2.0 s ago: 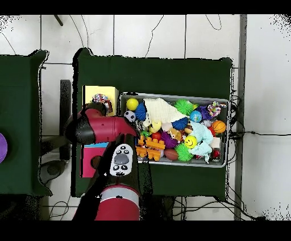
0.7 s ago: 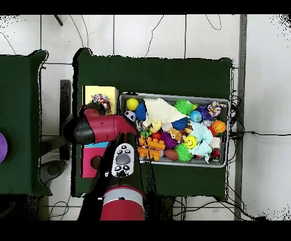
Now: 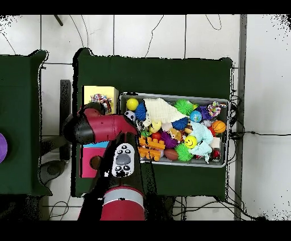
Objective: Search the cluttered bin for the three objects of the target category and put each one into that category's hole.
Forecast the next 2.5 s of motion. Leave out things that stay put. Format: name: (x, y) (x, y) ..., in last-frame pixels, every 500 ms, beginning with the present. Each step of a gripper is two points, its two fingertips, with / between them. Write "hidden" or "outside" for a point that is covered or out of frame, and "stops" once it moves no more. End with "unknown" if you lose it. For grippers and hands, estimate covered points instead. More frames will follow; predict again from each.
gripper: (99, 101)/(105, 99) (99, 101)/(105, 99) (100, 101)/(106, 100) (97, 102)/(104, 101) (94, 104)/(103, 102) (93, 106)/(102, 104)

